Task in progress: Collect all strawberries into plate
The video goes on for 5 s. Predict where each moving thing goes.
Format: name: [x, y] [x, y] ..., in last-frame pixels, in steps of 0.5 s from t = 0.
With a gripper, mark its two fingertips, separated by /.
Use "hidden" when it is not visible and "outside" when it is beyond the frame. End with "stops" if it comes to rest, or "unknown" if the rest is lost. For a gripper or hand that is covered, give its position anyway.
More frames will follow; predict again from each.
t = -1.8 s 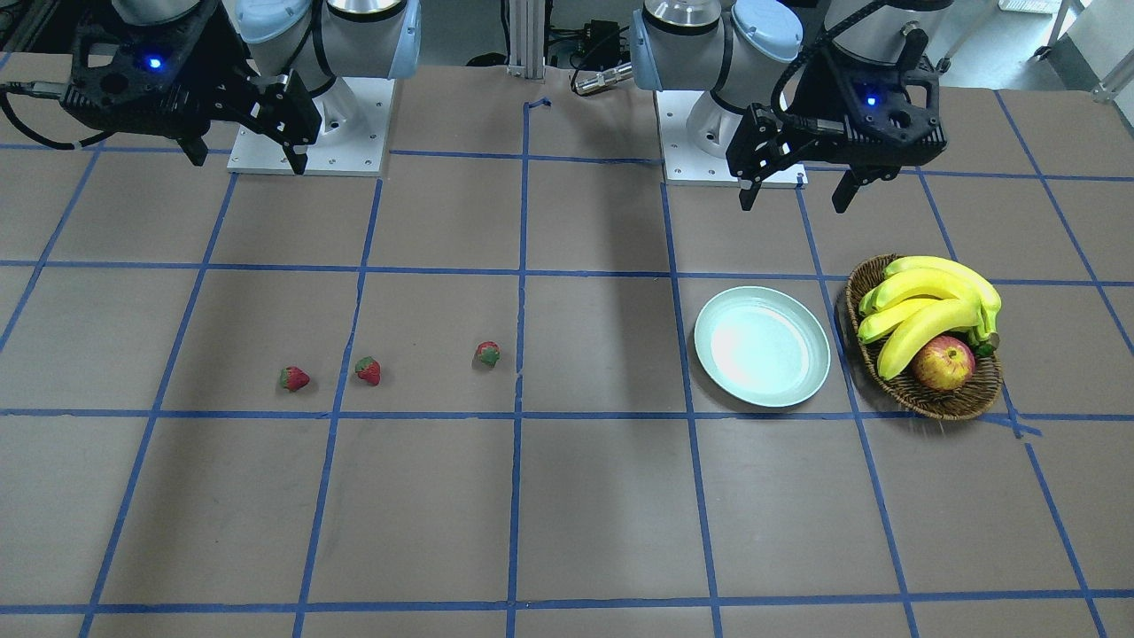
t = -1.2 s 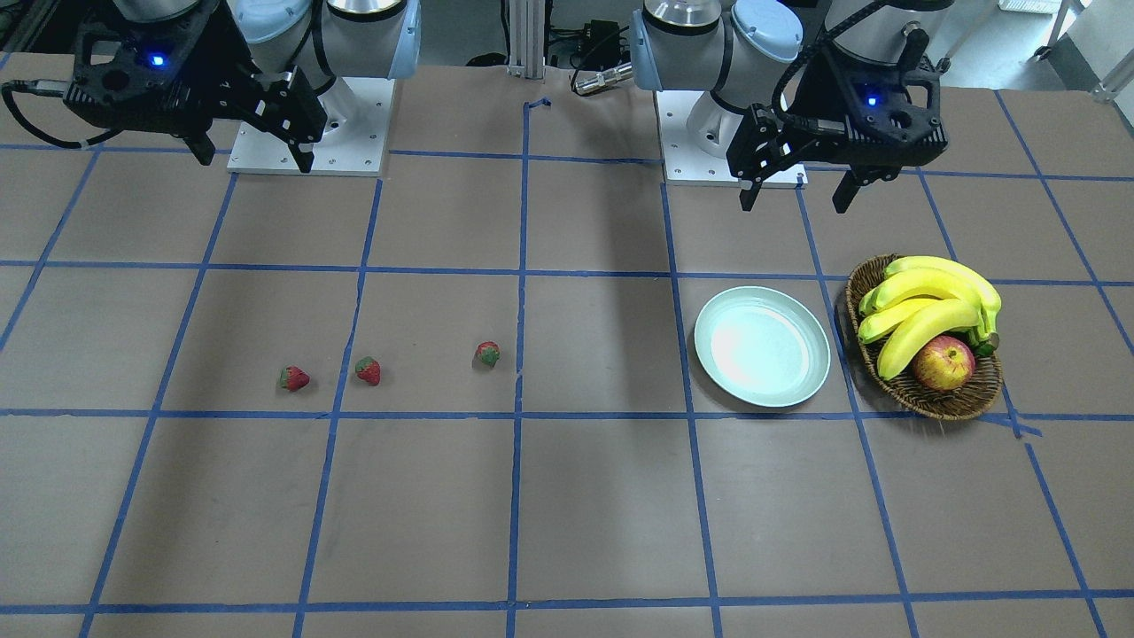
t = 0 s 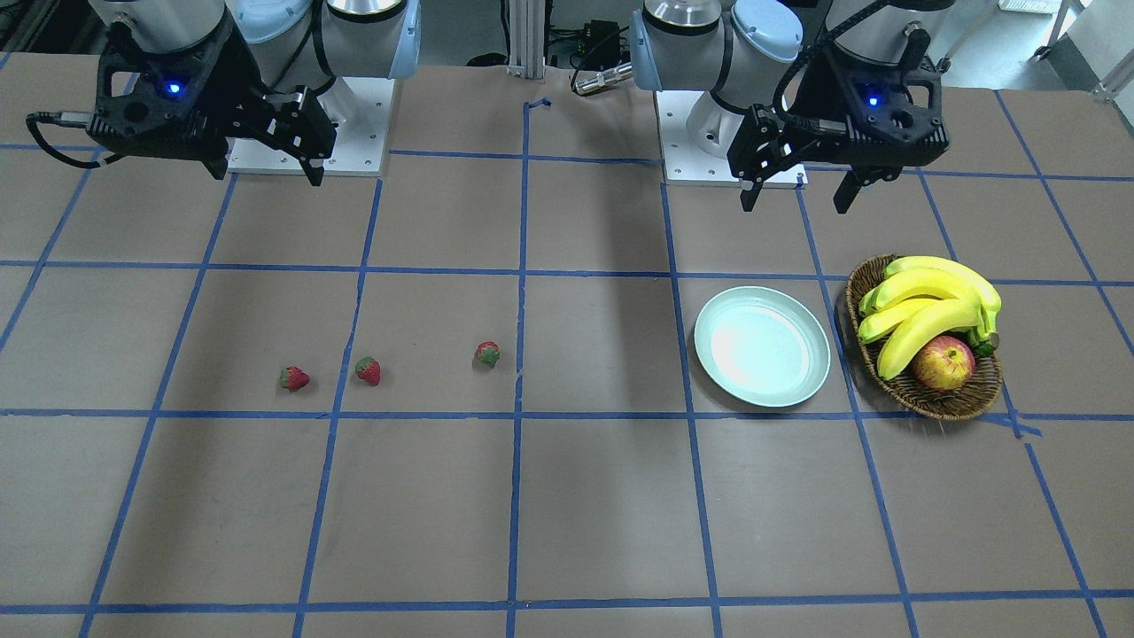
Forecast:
robot's right gripper: [317, 180]/[229, 174] [332, 191]/[246, 187] [363, 207]/[279, 206] [381, 233]/[301, 234] [434, 272]/[361, 279] [476, 299]/[409, 311] [485, 320]/[422, 333] [497, 334]/[437, 349] [500, 338]/[441, 354] [502, 340]/[450, 354] [503, 342]/[460, 355]

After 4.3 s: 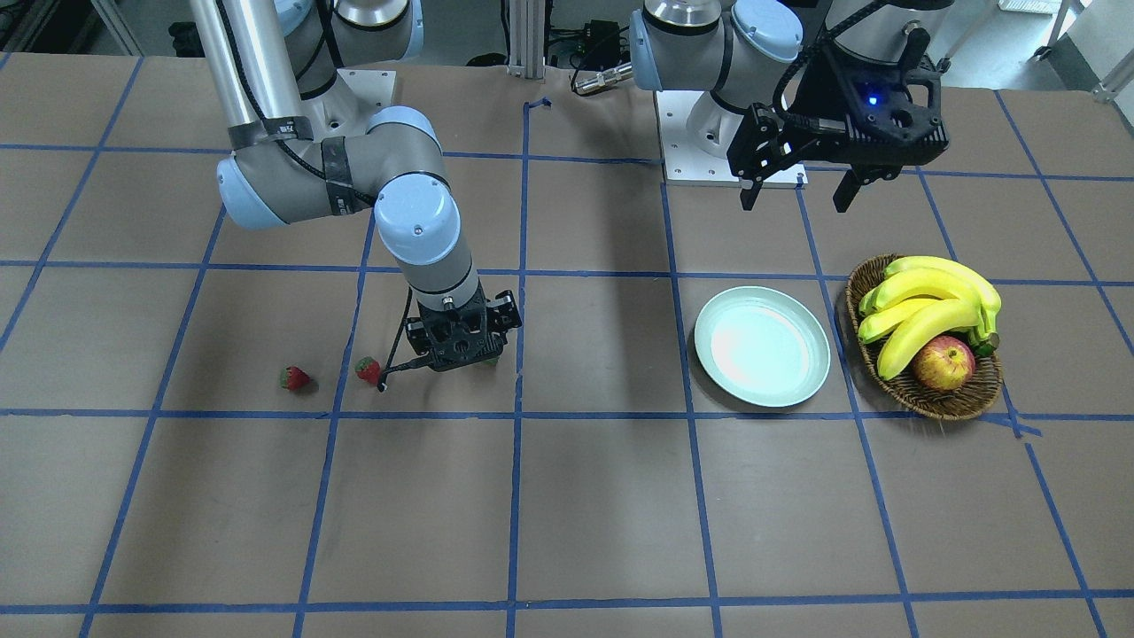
robot's left gripper: [834, 206]/[749, 205] [834, 206]/[749, 205] [834, 206]/[749, 205] [834, 206]/[749, 205] [834, 206]/[750, 205] [835, 206]/[750, 205] [835, 206]/[750, 206] [834, 207]/[749, 206] [823, 215]/[740, 215] [788, 236]/[710, 240] [702, 269]/[631, 279]
robot's right gripper: [503, 339]/[446, 354] [503, 341]/[452, 355] [499, 346]/[473, 354] [501, 354]/[482, 360] [553, 339]/[533, 346] [576, 335]/[557, 342] [578, 336]/[559, 343] [589, 337]/[546, 352] [557, 347]/[493, 359] [440, 367]/[371, 363] [401, 359]/[335, 356]

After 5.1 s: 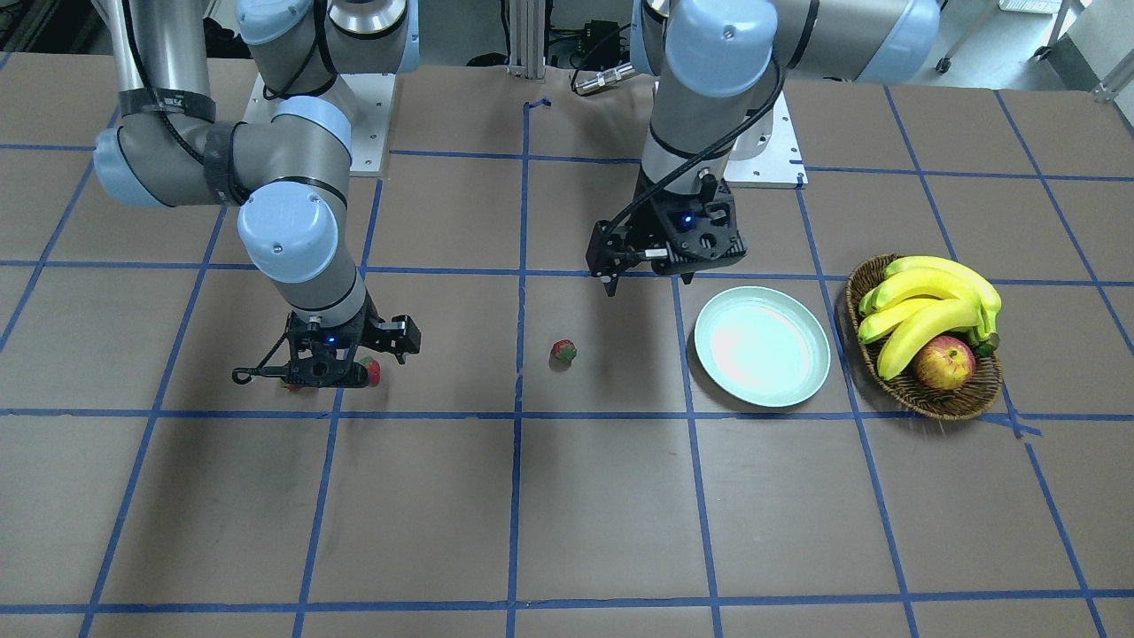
red strawberry: [563, 353] [563, 353] [563, 353] hidden hidden hidden hidden hidden [728, 326] [733, 340] [738, 353]
robot's left gripper: [682, 279]/[614, 291] [632, 332]/[570, 344] [601, 352]/[542, 364] [585, 349]/[532, 358] [580, 344]/[538, 350] [571, 345]/[550, 348] [590, 339]/[571, 343] [656, 330]/[635, 332] [750, 313]/[731, 314] [780, 318]/[761, 319] [782, 325]/[753, 327]
robot's right gripper: [400, 358]/[335, 356] [395, 360]/[330, 366] [393, 363]/[331, 372] [387, 366]/[348, 372] [379, 371]/[356, 374] [385, 381]/[362, 385] [435, 377]/[411, 380] [510, 355]/[488, 359] [564, 347]/[542, 351] [578, 344]/[557, 348] [584, 342]/[561, 347]

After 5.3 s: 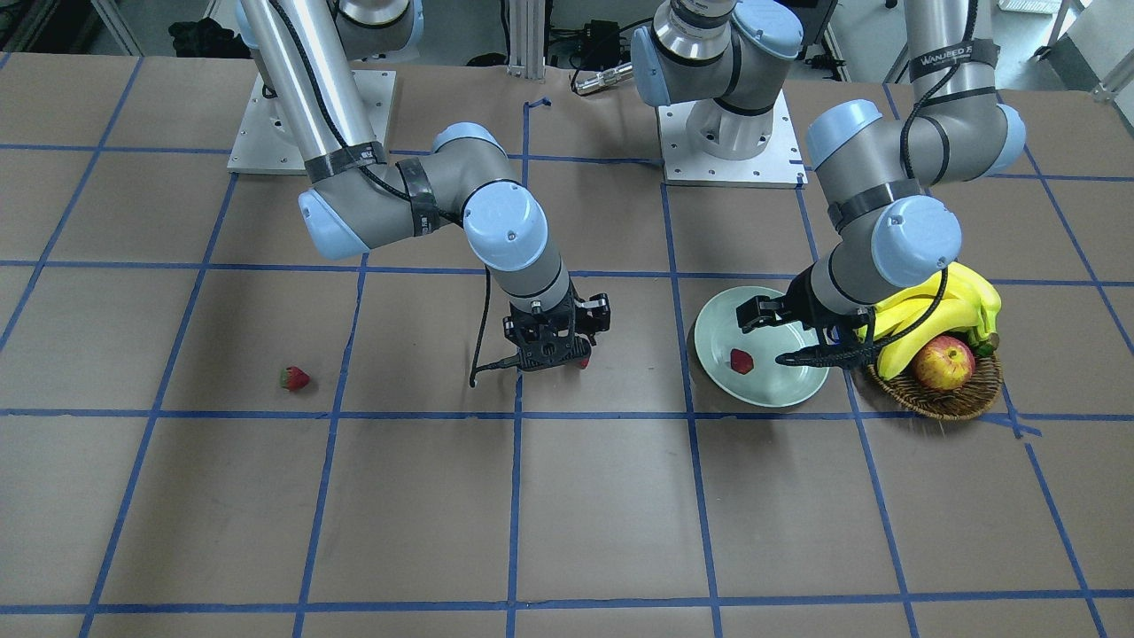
red strawberry: [579, 358] [578, 356] [576, 355] [576, 354] hidden hidden [599, 363] [649, 352] [726, 334] [771, 323] [771, 319]
red strawberry: [294, 378] [294, 378] [294, 378] hidden hidden hidden hidden hidden hidden hidden [345, 384]
robot's left gripper: [797, 324]/[747, 327] [812, 322]/[752, 326] [751, 319]/[691, 328] [657, 334]/[598, 347] [607, 350]/[551, 362] [600, 354]/[552, 362] [592, 358]/[571, 362] [670, 358]/[647, 360] [765, 332]/[745, 332] [787, 321]/[749, 322] [807, 319]/[748, 323]
robot's right gripper: [586, 342]/[558, 348] [588, 342]/[532, 353] [491, 356]/[425, 360] [367, 356]/[296, 367] [331, 350]/[265, 378] [319, 360]/[259, 396] [320, 363]/[263, 401] [318, 356]/[264, 392] [305, 369]/[281, 385] [297, 379]/[276, 392] [353, 377]/[330, 389]

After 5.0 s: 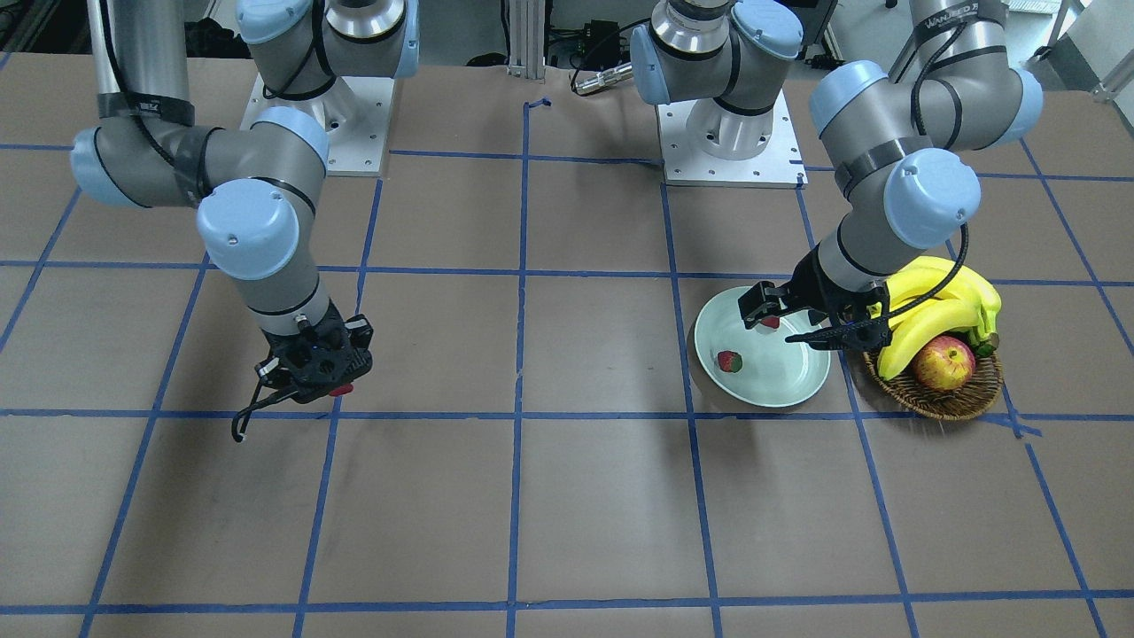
red strawberry: [338, 385] [468, 364] hidden hidden hidden hidden [574, 354] hidden hidden hidden hidden
robot's left gripper: [807, 319]/[748, 323] [784, 315]/[718, 319] [772, 314]/[706, 317] [769, 315]/[704, 319] [768, 316]/[703, 319] [744, 314]/[680, 318] [682, 320]/[619, 329] [613, 336]/[554, 350] [603, 343]/[550, 357] [587, 354]/[565, 358] [632, 360]/[609, 363]
robot's right gripper: [347, 378]/[324, 389] [471, 359]/[448, 367] [554, 346]/[532, 353] [577, 343]/[557, 350] [582, 341]/[555, 351] [572, 330]/[512, 349] [455, 335]/[388, 349] [367, 288]/[290, 299] [347, 236]/[263, 246] [330, 224]/[241, 232] [322, 222]/[232, 229]

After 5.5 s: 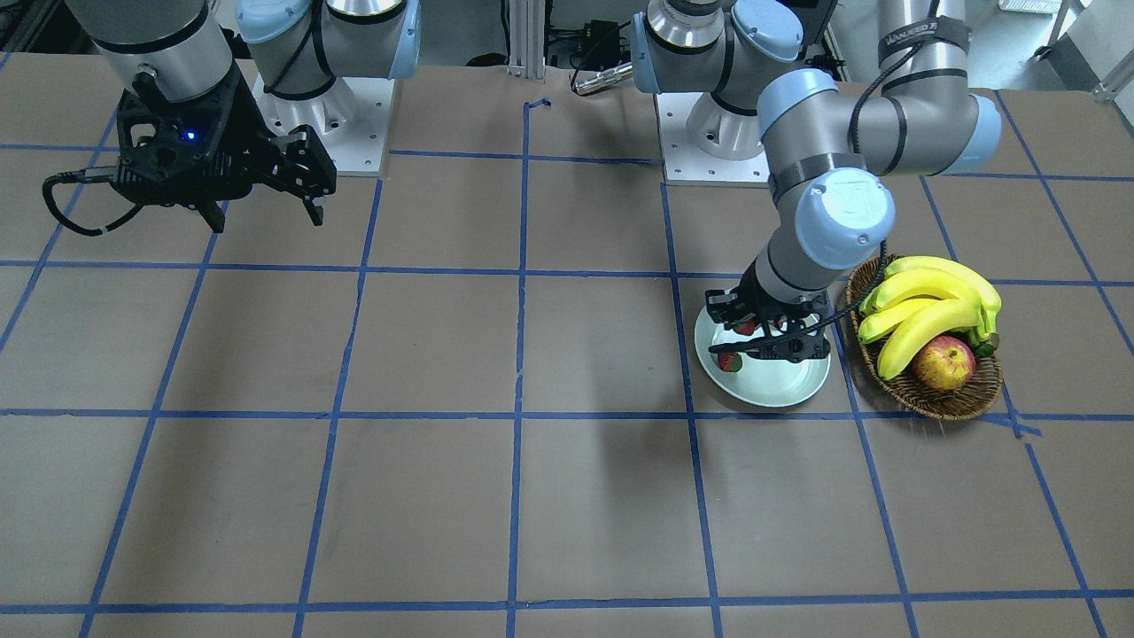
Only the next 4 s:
red strawberry: [746, 326] [757, 343] [769, 358] [795, 358] [798, 355] stops
robot's left gripper: [746, 324]/[724, 325] [769, 311]/[748, 312] [808, 321]/[751, 321] [854, 285]/[775, 281] [836, 241]/[744, 238] [798, 235]/[706, 234] [775, 237]/[685, 235] stops

